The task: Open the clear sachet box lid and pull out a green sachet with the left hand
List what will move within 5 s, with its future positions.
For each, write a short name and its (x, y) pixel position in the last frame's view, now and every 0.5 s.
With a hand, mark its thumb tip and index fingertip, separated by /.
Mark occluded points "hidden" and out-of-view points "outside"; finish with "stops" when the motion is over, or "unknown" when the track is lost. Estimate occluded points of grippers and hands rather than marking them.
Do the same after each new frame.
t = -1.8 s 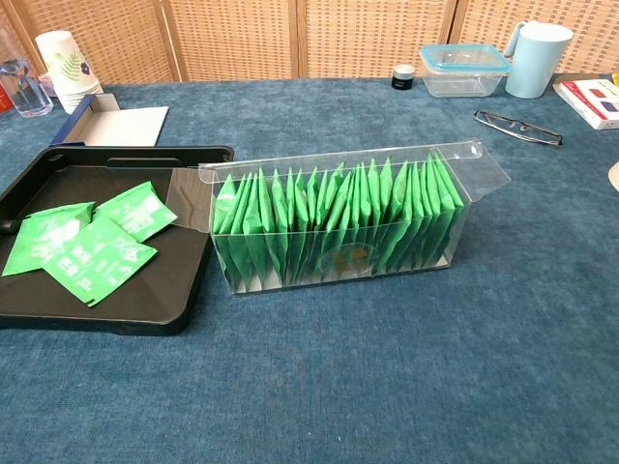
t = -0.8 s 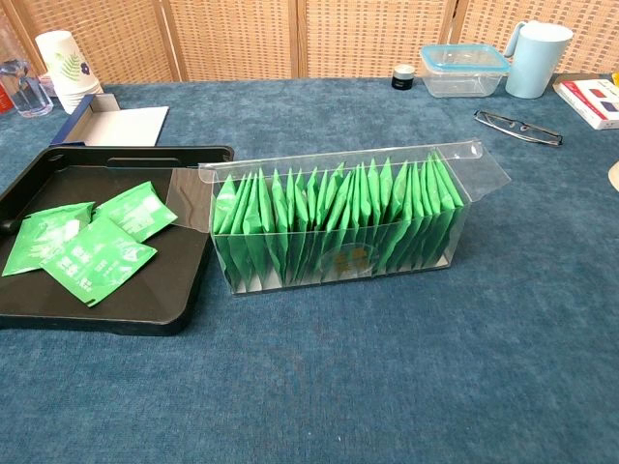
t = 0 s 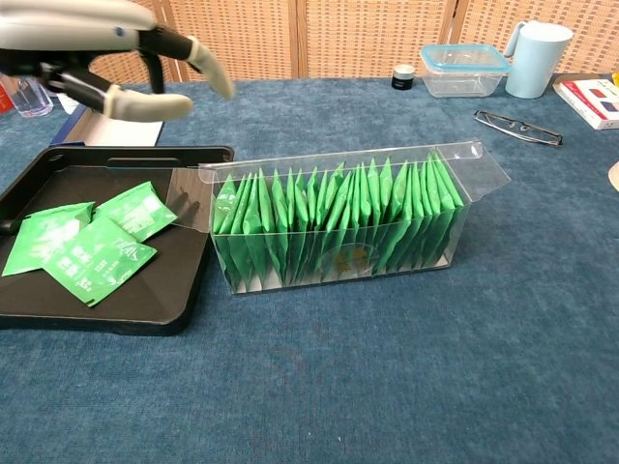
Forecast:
clear plastic sachet box with hinged lid: (339, 217) (339, 217) (339, 217) (339, 217) (339, 207) (336, 192) (337, 187) (338, 184) (338, 180) (333, 180) (329, 188)
left five-fingered robot hand: (190, 104)/(230, 95) (248, 143)/(285, 94) (293, 164)/(324, 98) (292, 175)/(307, 131) (285, 152)/(292, 136) (267, 120)/(282, 123) (263, 119)/(290, 131) (269, 108)/(296, 127) (266, 98)/(285, 123) (258, 101)/(280, 118) (241, 105)/(276, 91)

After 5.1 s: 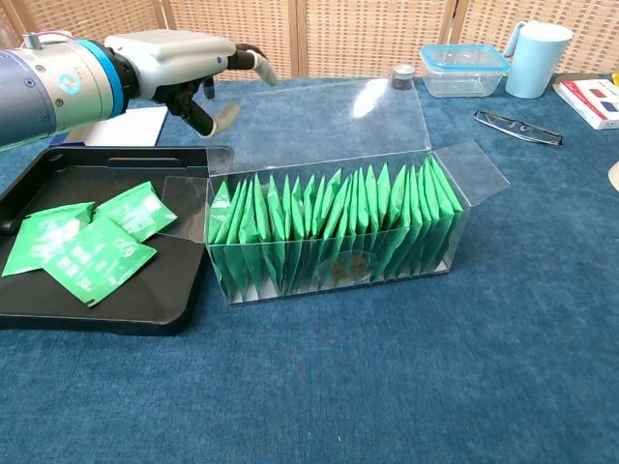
green sachet: (320, 225) (320, 225) (320, 225) (320, 225) (320, 225) (320, 225) (319, 226) (320, 223) (322, 211) (325, 177) (275, 76)
left five-fingered robot hand: (237, 105)/(274, 83) (217, 14)/(242, 0) (199, 68)/(243, 49) (241, 138)/(286, 128) (281, 183)/(321, 176) (299, 209)/(335, 203) (305, 212)/(328, 211) (311, 207)/(322, 206) (314, 190)/(321, 187) (315, 141)/(324, 135) (273, 31)/(282, 24)

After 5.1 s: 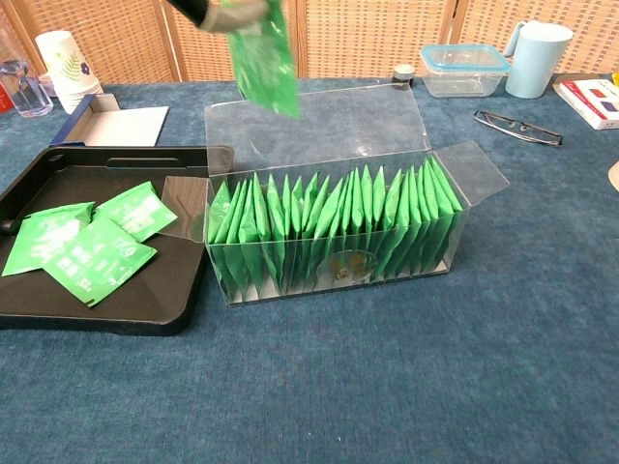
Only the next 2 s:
green sachet: (262, 53) (112, 89) (44, 181) (58, 257) (58, 257)
left five-fingered robot hand: (263, 7)/(272, 0) (99, 45)/(108, 43) (38, 129)/(55, 118) (52, 134)/(103, 89) outside

